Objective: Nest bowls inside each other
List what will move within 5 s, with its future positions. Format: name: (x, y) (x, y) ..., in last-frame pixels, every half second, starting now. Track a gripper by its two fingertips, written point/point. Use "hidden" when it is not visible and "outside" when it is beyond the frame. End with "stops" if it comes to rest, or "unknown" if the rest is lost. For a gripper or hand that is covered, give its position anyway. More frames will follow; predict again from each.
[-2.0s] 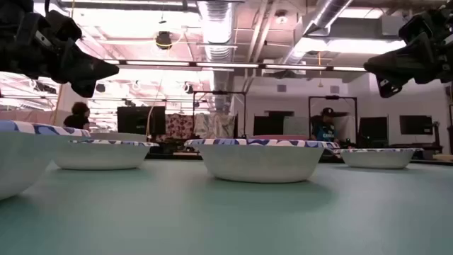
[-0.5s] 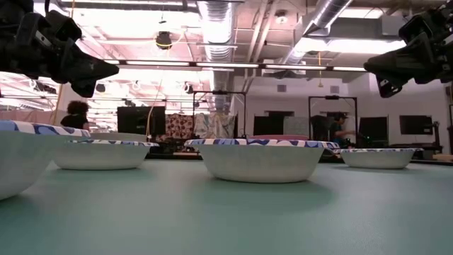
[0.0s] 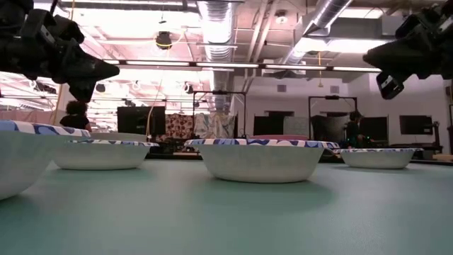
robot's left gripper: (117, 70)/(117, 70) (120, 35)/(120, 35) (122, 15)/(122, 15) (119, 82)/(118, 78) (109, 118)/(109, 118) (101, 122)/(102, 122) (102, 125)/(106, 125) (100, 133)/(104, 132) (99, 139)/(104, 138) (98, 160)/(102, 157) (101, 157)/(101, 157)
robot's right gripper: (367, 51)/(363, 57) (368, 16)/(363, 23) (356, 4)/(353, 10) (332, 33)/(327, 45) (325, 46)/(322, 56) (325, 47)/(323, 57) (326, 50)/(324, 59) (326, 51)/(324, 60) stops

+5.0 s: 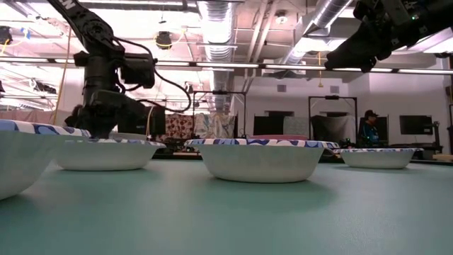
blue-patterned paper bowl: (105, 154) (134, 116) (173, 90) (210, 74) (239, 100) (245, 126) (243, 125) (238, 134) (235, 140) stops
blue-patterned paper bowl: (261, 160) (261, 160) (261, 160) (261, 160) (261, 160) (258, 159) (255, 159) (253, 159) stops
robot's left gripper: (101, 157)/(101, 157) (129, 119)/(129, 119) (168, 91)/(168, 91) (194, 92)/(194, 92) (216, 115)/(216, 115) (220, 134)/(220, 134) (221, 132)/(221, 132) (222, 132)/(223, 130) (225, 132)/(232, 123) (223, 126)/(229, 122) (227, 124)/(233, 119)

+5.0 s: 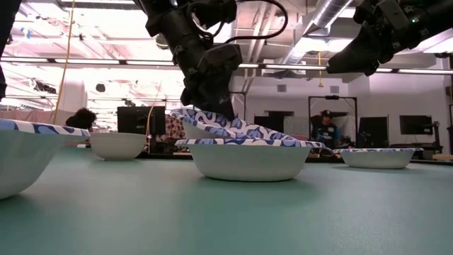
blue-patterned paper bowl: (238, 140) (238, 140) (234, 140) (247, 123) (253, 106) (246, 129) (245, 142) (245, 146) (245, 153) stops
robot's left gripper: (227, 124)/(233, 119) (232, 125)/(238, 121) (231, 127)/(231, 126) (243, 109)/(243, 109) (250, 100)/(250, 100) (243, 115)/(243, 115) (244, 129)/(244, 129) (243, 130)/(245, 128) (234, 134)/(239, 127) (238, 87)/(241, 79) outside
robot's right gripper: (329, 60)/(327, 68) (329, 61)/(327, 69) (329, 61)/(328, 69) (329, 62)/(328, 70) (330, 63)/(329, 71) (330, 64)/(329, 72) (331, 64)/(329, 72) (331, 65)/(329, 73) (331, 65)/(329, 73) (345, 98)/(348, 100) (354, 131)/(357, 128)

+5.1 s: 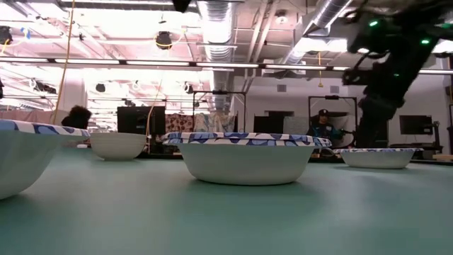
blue-patterned paper bowl: (377, 158) (377, 158) (377, 158) (369, 143) (362, 128) (323, 88) (274, 56) (271, 55) (269, 54) (268, 54) (266, 57)
robot's left gripper: outside outside outside (199, 3)/outside (199, 7)/outside (198, 22)/(197, 4) (215, 46)/(217, 25) (222, 49)/(227, 30) (221, 54)/(227, 35) (226, 41)/(227, 37) (226, 41)/(227, 41)
robot's right gripper: (356, 135)/(359, 132) (362, 149)/(363, 141) (364, 160)/(365, 147) (372, 164)/(372, 160) (357, 132)/(357, 132) (340, 86)/(340, 86) (301, 60)/(301, 60) (294, 62)/(294, 62) (292, 61)/(292, 61) (290, 61)/(290, 60) (288, 62)/(286, 57)

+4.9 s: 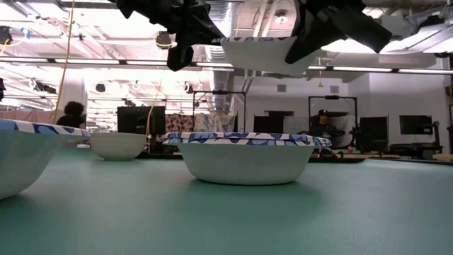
blue-patterned paper bowl: (246, 155) (246, 155) (246, 155) (246, 155) (246, 155) (246, 155) (246, 155) (246, 155) (246, 155) (246, 155) (233, 135)
blue-patterned paper bowl: (246, 161) (246, 161) (246, 161) (246, 161) (246, 161) (246, 161) (246, 161) (246, 161) (246, 161) (246, 161) (235, 142)
blue-patterned paper bowl: (268, 55) (261, 64) (269, 43) (251, 55) (243, 77) (246, 101) (249, 125) (248, 131) (248, 131) (247, 140) (231, 130)
robot's left gripper: (227, 41)/(227, 40) (223, 48)/(223, 48) (222, 31)/(222, 31) (200, 43)/(200, 43) (178, 70)/(178, 70) (191, 98)/(192, 97) (187, 111)/(187, 111) (184, 114)/(184, 114) (183, 115)/(184, 113) (180, 125)/(190, 104) (168, 144)/(182, 120)
robot's right gripper: (288, 61)/(286, 58) (307, 60)/(301, 55) outside outside outside stops

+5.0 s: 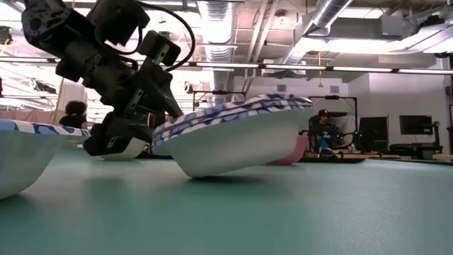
blue-patterned paper bowl: (233, 135) (238, 144) (243, 153) stops
blue-patterned paper bowl: (235, 142) (239, 151) (243, 160) stops
blue-patterned paper bowl: (231, 130) (237, 138) (243, 147) stops
blue-patterned paper bowl: (27, 156) (27, 156) (27, 156) (27, 156) (27, 156) (27, 156) (27, 155) (26, 152) (29, 123) (81, 64) (165, 18)
robot's left gripper: (168, 144)/(182, 120) (169, 141)/(182, 117) (173, 139)/(185, 116) (128, 151)/(130, 133) (65, 119)/(56, 99) (13, 131)/outside outside outside outside (3, 120)/(3, 119) (129, 19)/(129, 17)

